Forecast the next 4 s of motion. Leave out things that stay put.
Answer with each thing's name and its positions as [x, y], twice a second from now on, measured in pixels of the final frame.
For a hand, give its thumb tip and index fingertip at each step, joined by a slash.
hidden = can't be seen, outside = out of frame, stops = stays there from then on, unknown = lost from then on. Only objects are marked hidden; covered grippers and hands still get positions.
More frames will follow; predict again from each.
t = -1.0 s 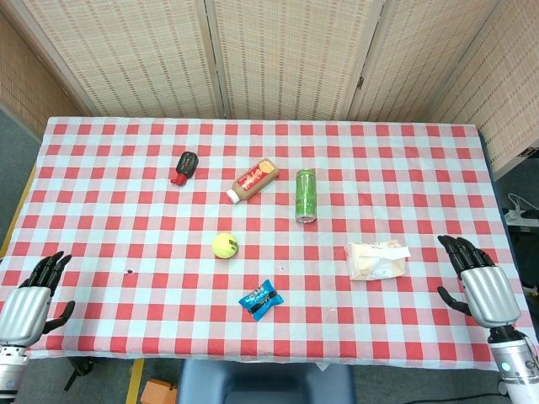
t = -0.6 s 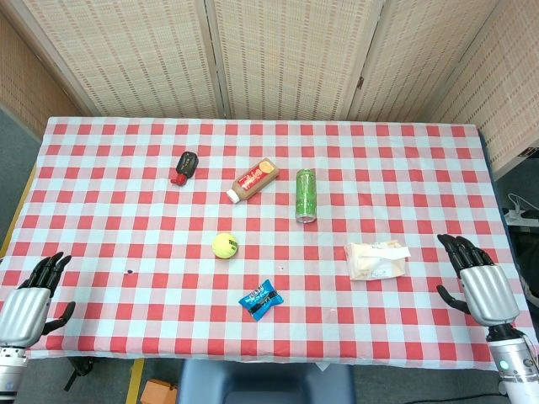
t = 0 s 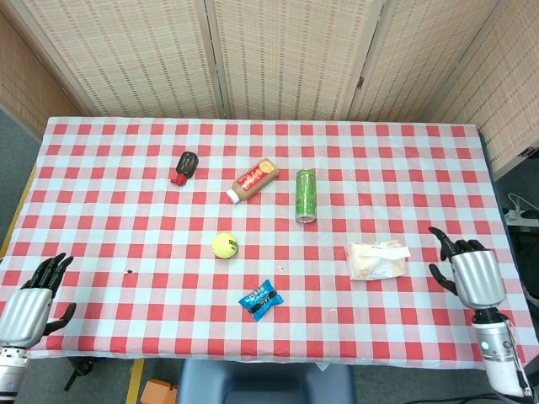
white tissue sheet: [385, 253] [385, 253] [385, 253] [385, 253] [385, 253] [385, 253] [385, 253] [392, 245] [408, 228]
right robot hand: [430, 265]/[430, 228] [410, 256]/[406, 234] [396, 257]/[392, 236] [394, 262]/[389, 241] [396, 263]/[392, 244] [401, 260]/[400, 247] [404, 259]/[401, 245] [414, 247]/[410, 229] [440, 214]/[437, 190]

